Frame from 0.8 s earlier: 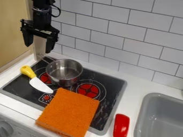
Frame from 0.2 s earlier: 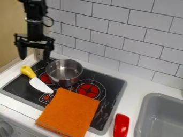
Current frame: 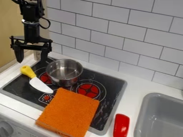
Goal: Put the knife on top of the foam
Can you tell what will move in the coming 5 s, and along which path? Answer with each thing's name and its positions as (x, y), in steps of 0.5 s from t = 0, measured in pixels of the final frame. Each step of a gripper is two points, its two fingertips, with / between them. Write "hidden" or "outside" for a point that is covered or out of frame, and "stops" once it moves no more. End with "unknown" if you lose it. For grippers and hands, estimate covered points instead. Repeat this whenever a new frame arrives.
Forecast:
knife with yellow handle: (36, 80) (36, 80) (35, 81) (32, 82) (23, 85) (20, 85) (35, 87) (56, 98) (69, 109) stops
black robot gripper: (20, 63)/(43, 64) (16, 69)/(40, 70) (15, 76)/(37, 75) (17, 81)/(34, 77) (13, 83)/(27, 80) (8, 84)/(20, 80) (19, 87)/(30, 82) (41, 97)/(51, 91) (54, 108)/(63, 101) (50, 112)/(63, 101) (48, 98)/(66, 85)

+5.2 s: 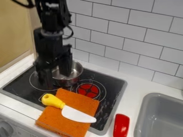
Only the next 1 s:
black robot gripper: (48, 90)/(67, 76) (44, 74)/(69, 71) (61, 65)/(87, 71)

